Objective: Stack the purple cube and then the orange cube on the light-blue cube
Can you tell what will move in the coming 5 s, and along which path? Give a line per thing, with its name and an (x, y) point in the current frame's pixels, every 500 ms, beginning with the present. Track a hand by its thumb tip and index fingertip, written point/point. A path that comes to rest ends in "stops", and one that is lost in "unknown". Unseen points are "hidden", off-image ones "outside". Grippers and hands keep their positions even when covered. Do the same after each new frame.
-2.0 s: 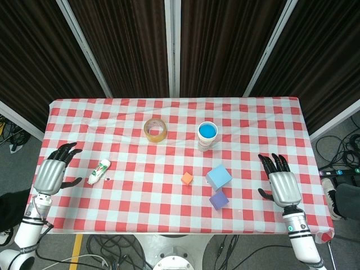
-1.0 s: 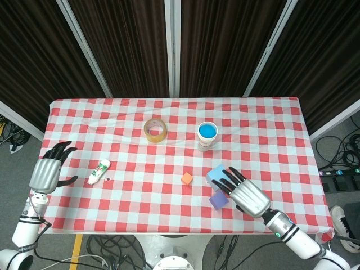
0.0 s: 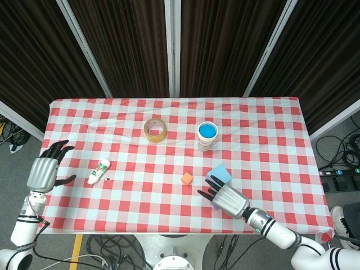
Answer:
purple cube: (219, 200) (219, 200) (217, 199) (216, 192) (223, 179) (224, 176) (224, 174) (224, 174) (224, 174) hidden (224, 174)
right robot hand: (220, 209)/(197, 191) (220, 208)/(196, 189) (219, 207)/(193, 187) (219, 200)/(191, 178) (226, 186)/(195, 165) (228, 183)/(198, 161) (227, 182)/(198, 160) (226, 181)/(198, 159) (228, 183)/(197, 161) (208, 185)/(174, 163) (186, 181)/(159, 169)

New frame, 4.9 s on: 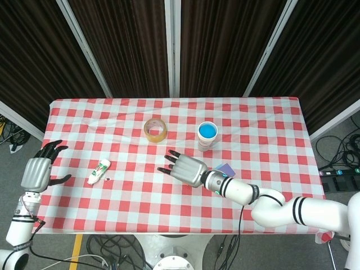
right robot hand: (186, 181)/(157, 169) (187, 182)/(165, 172) (187, 182)/(164, 172) (187, 182)/(164, 171) (187, 182)/(163, 171) (186, 180)/(161, 168) (183, 173)/(157, 160) (197, 166)/(170, 149) (212, 165)/(185, 145) (226, 170)/(199, 150) (231, 174)/(204, 152)

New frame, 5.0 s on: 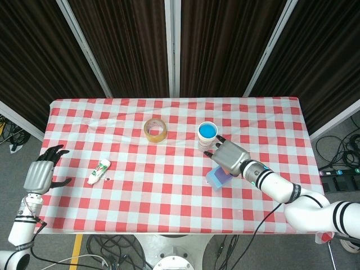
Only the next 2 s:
right robot hand: (231, 174)/(204, 152) (231, 176)/(205, 156) (229, 177)/(203, 157) (231, 176)/(203, 153) (232, 166)/(202, 137)

